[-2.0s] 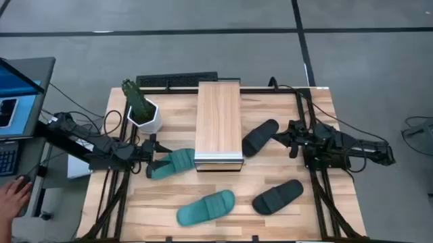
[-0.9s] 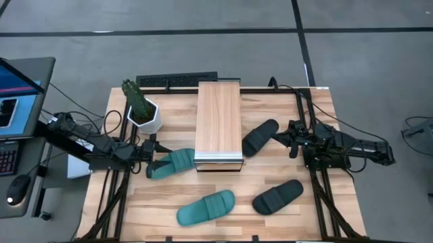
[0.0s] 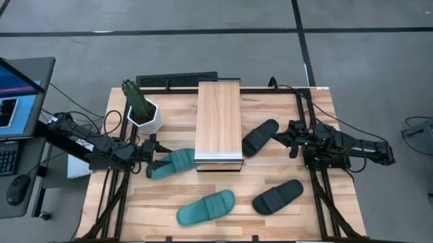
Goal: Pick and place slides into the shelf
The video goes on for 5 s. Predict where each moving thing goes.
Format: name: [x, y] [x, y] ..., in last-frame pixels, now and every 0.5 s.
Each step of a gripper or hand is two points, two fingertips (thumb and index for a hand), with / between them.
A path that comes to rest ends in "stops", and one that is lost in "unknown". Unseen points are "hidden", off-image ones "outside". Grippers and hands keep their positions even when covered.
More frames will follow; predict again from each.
robot's left gripper: [172, 152]/[172, 162] [172, 152]/[172, 162] [172, 152]/[172, 161] [172, 157]/[172, 158] [172, 158]/[173, 154] [174, 155]/[174, 155] [172, 153]/[169, 158] [163, 173]/[159, 180] [168, 153]/[166, 160] [173, 157]/[169, 163] [175, 159]/[171, 164]

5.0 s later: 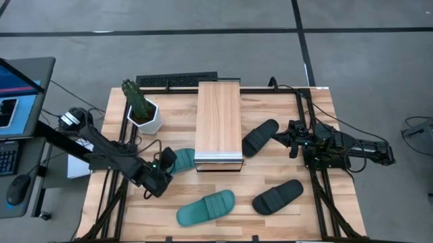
teal slide sandal: [173, 163] [173, 163] [173, 162] [169, 161] [164, 162] [163, 156] [174, 147] [185, 127] [200, 105] [211, 88] [215, 82]
robot's left gripper: [175, 159]/[171, 164] [179, 158]/[175, 163] [180, 155]/[178, 160] [170, 157]/[170, 157] [165, 156]/[165, 156] [161, 153]/[161, 153] [171, 140]/[171, 140] [176, 118]/[176, 118] [200, 98]/[200, 98] [210, 83]/[210, 83] [216, 75]/[216, 75]

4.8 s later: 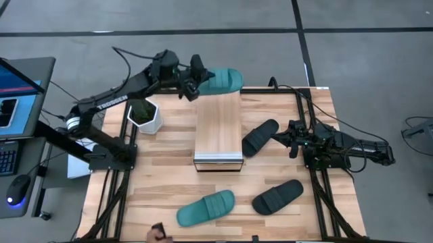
teal slide sandal: [213, 82] [218, 84] stops
human hand: [155, 234]/[162, 234] [170, 218]/[179, 216] [173, 212]/[181, 211] [177, 210]/[185, 208] [178, 208]/[185, 206] [178, 207]/[186, 205] [178, 207]/[186, 205] [178, 206]/[186, 204] [177, 205]/[185, 202] [176, 204]/[185, 198] [175, 204]/[185, 195]
robot's left gripper: [214, 76]/[214, 76] [221, 78]/[221, 78] [221, 77]/[221, 77] [222, 81]/[222, 81] [223, 81]/[223, 81] [222, 81]/[222, 81] [223, 81]/[222, 82] [222, 79]/[221, 80] stops

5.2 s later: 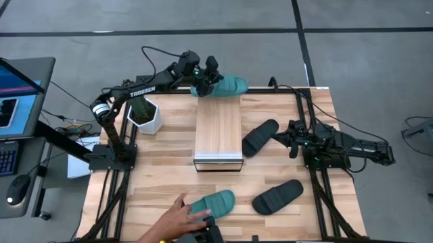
human hand: [175, 205]/[185, 194] [173, 205]/[186, 196] [174, 205]/[187, 198] [174, 208]/[186, 201] [174, 210]/[184, 205] [175, 213]/[184, 207] [167, 211]/[178, 208] [154, 220]/[164, 217] [162, 239]/[173, 238] outside outside
robot's left gripper: [223, 78]/[223, 79] [221, 74]/[221, 75] [224, 75]/[221, 80] [223, 72]/[220, 78] [224, 74]/[220, 79] [225, 79]/[221, 84] [220, 76]/[216, 80] [212, 67]/[207, 72] [220, 94]/[220, 95] [229, 97]/[229, 97] [207, 90]/[207, 90]

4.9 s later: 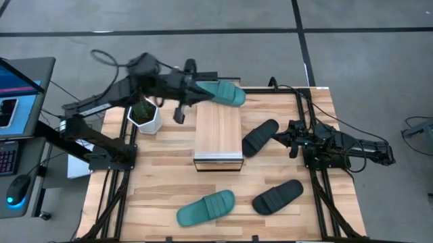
robot's left gripper: [213, 95]/[213, 95] [194, 91]/[194, 91] [186, 84]/[186, 84] [184, 75]/[184, 75] [184, 74]/[184, 74] [184, 74]/[184, 74] [183, 72]/[183, 72] [185, 76]/[185, 76] [182, 105]/[182, 105] [197, 109]/[197, 109] [195, 102]/[195, 102]
robot's right gripper: [271, 136]/[271, 136] [272, 129]/[272, 129] [272, 111]/[272, 111] [249, 111]/[249, 111] [243, 110]/[243, 110] [238, 107]/[238, 107] [242, 98]/[242, 98] [244, 95]/[244, 95] [262, 87]/[262, 87] [266, 87]/[266, 87] [265, 88]/[265, 88]

